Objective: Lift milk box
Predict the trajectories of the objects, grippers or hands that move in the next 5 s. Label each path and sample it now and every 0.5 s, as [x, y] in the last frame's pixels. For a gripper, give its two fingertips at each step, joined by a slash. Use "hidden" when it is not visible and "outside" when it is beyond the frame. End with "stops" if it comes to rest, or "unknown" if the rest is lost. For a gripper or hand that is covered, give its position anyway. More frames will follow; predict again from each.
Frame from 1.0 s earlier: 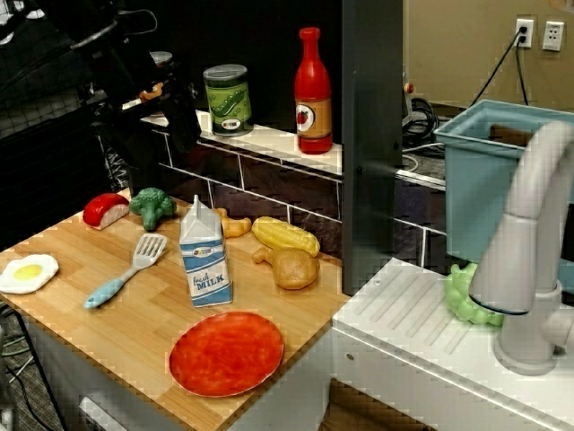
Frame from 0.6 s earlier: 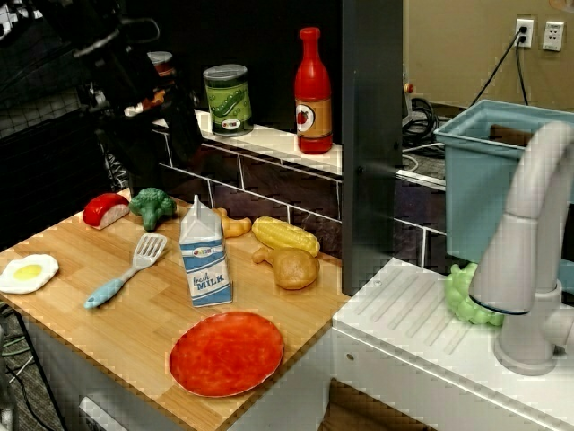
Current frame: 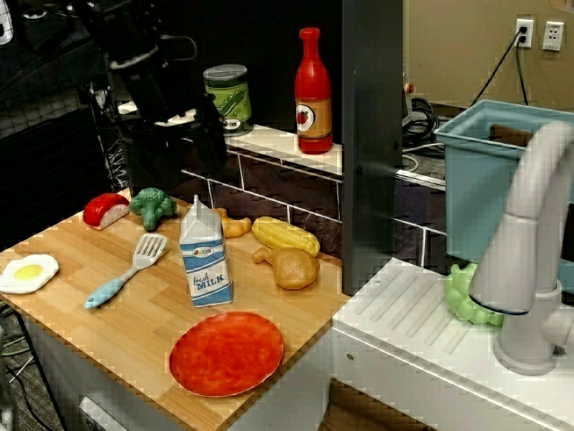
black gripper: [166, 189]/[213, 173] [179, 205]/[226, 197] [186, 216]/[234, 210] [189, 221]/[237, 215] [187, 215]/[235, 207] [183, 207]/[233, 197] [181, 202]/[234, 189] [181, 202]/[235, 189] [176, 207]/[230, 194] [169, 225]/[222, 210] [165, 249]/[216, 230]

